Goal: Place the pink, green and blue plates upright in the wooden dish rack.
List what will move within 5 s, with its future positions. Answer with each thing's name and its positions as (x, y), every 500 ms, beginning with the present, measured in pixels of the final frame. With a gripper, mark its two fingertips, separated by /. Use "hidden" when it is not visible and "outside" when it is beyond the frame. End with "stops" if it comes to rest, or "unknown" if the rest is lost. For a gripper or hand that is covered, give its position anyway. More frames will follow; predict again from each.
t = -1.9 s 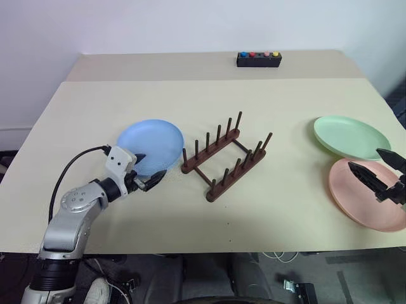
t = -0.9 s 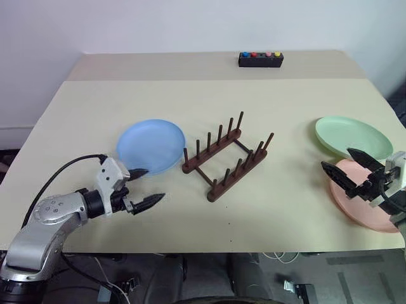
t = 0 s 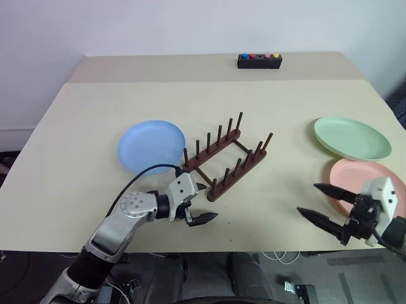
wooden dish rack: (226, 160) (233, 154) (241, 155) (268, 166) (270, 167) (271, 168) (271, 168) (271, 168) (271, 159) (266, 145) (266, 145)
left gripper: (207, 187)/(218, 214) (209, 183)/(215, 190) (215, 181)/(221, 188) (231, 183)/(235, 194) (233, 183)/(236, 194) (234, 188)/(236, 199) (233, 198)/(234, 202) (237, 194)/(238, 196) (239, 185)/(240, 187) (234, 170)/(236, 172) (230, 178)/(232, 180)
right gripper: (297, 208)/(313, 185) (282, 208)/(298, 181) (276, 202)/(293, 177) (276, 201)/(294, 177) (286, 210)/(305, 186) (294, 209)/(307, 192) (303, 206)/(306, 201) (304, 200)/(306, 198) (299, 186)/(301, 184) (294, 170)/(296, 168) (307, 183)/(320, 176)

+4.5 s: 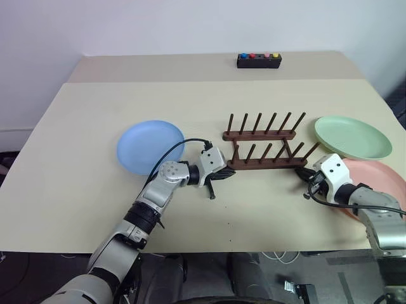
pink plate: (372, 195) (373, 195) (374, 195) (381, 191) (396, 184) (395, 126) (343, 57) (319, 73) (314, 83) (317, 91) (318, 96)
left gripper: (234, 170)/(236, 172) (230, 178)/(232, 180) (227, 186)/(228, 188) (228, 187)/(228, 190) (231, 189)/(232, 191) (233, 187)/(233, 189) (228, 181)/(229, 184) (225, 179)/(225, 182) (224, 176)/(225, 178) (224, 172)/(224, 175) (223, 172)/(224, 174)
right gripper: (294, 170)/(296, 168) (307, 183)/(320, 176) (320, 197)/(344, 184) (339, 204)/(361, 192) (373, 203)/(382, 197) (389, 152)/(391, 150) (346, 79)/(350, 75) (332, 88)/(337, 84) (331, 91)/(336, 88) (335, 95)/(340, 93) (336, 101)/(340, 99)

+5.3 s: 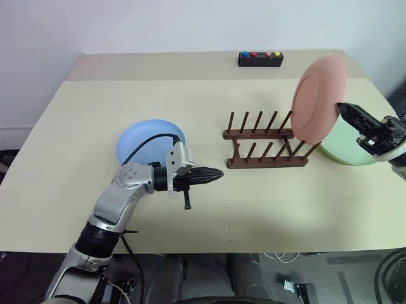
pink plate: (318, 99) (318, 116) (318, 123) (317, 122) (317, 122) (317, 122) (317, 122) (317, 122) (318, 122) (321, 122) (324, 123)
green plate: (349, 139) (349, 139) (349, 139) (353, 137) (377, 117) (391, 63) (321, 56) (284, 64) (291, 86) (289, 97) (286, 110)
left gripper: (223, 172)/(224, 174) (224, 172)/(224, 175) (225, 172)/(225, 174) (225, 172)/(226, 174) (225, 174)/(225, 176) (223, 173)/(224, 175) (216, 169)/(217, 171) (212, 167)/(213, 169) stops
right gripper: (336, 104)/(341, 103) (344, 112)/(347, 110) (343, 142)/(356, 133) (340, 165)/(356, 153) (360, 146)/(364, 142) (381, 101)/(386, 97) (319, 93)/(328, 88) (287, 91)/(298, 87) (294, 99)/(303, 98) (293, 107)/(301, 107) (291, 116)/(302, 115)

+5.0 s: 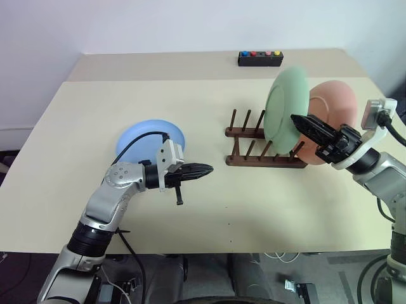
pink plate: (324, 123) (328, 124) (332, 125) stops
green plate: (286, 110) (285, 114) (284, 118) stops
blue plate: (151, 147) (151, 147) (151, 147) (151, 147) (151, 147) (154, 144) (171, 114) (204, 74) (227, 71) stops
left gripper: (213, 167)/(214, 170) (190, 149)/(198, 157) (166, 130)/(182, 144) (142, 120)/(161, 132) (125, 140)/(137, 135) (128, 143)/(135, 138) (139, 106)/(142, 103) (164, 63)/(167, 61) (184, 57)/(188, 55) (179, 52)/(185, 51) (144, 23)/(163, 19)
right gripper: (291, 116)/(302, 115) (294, 123)/(309, 108) (298, 130)/(316, 101) (290, 152)/(307, 111) (257, 201)/(260, 159) (252, 198)/(256, 157) (245, 175)/(254, 136) (231, 146)/(241, 110) (222, 135)/(226, 113) (223, 129)/(222, 125) (222, 129)/(221, 125)

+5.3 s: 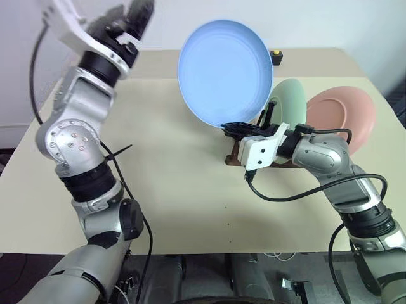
blue plate: (225, 73) (233, 30) (233, 54) (238, 73) (241, 89) (245, 98) (248, 118) stops
left gripper: (123, 5)/(150, 0) (145, 106)/(169, 119) (174, 142)/(191, 166) (190, 150)/(205, 177) (196, 153)/(210, 181) (195, 153)/(210, 181) (195, 151)/(209, 179) (196, 151)/(211, 179) (196, 151)/(211, 179) (206, 152)/(217, 183) (212, 155)/(222, 187)
right gripper: (221, 129)/(221, 125) (221, 85)/(225, 80) (230, 80)/(239, 75) (237, 88)/(244, 84) (241, 97)/(248, 95) (245, 103)/(251, 103) (244, 111)/(256, 112) (247, 117)/(263, 113) (302, 97)/(316, 87) outside (360, 128)/(362, 126)

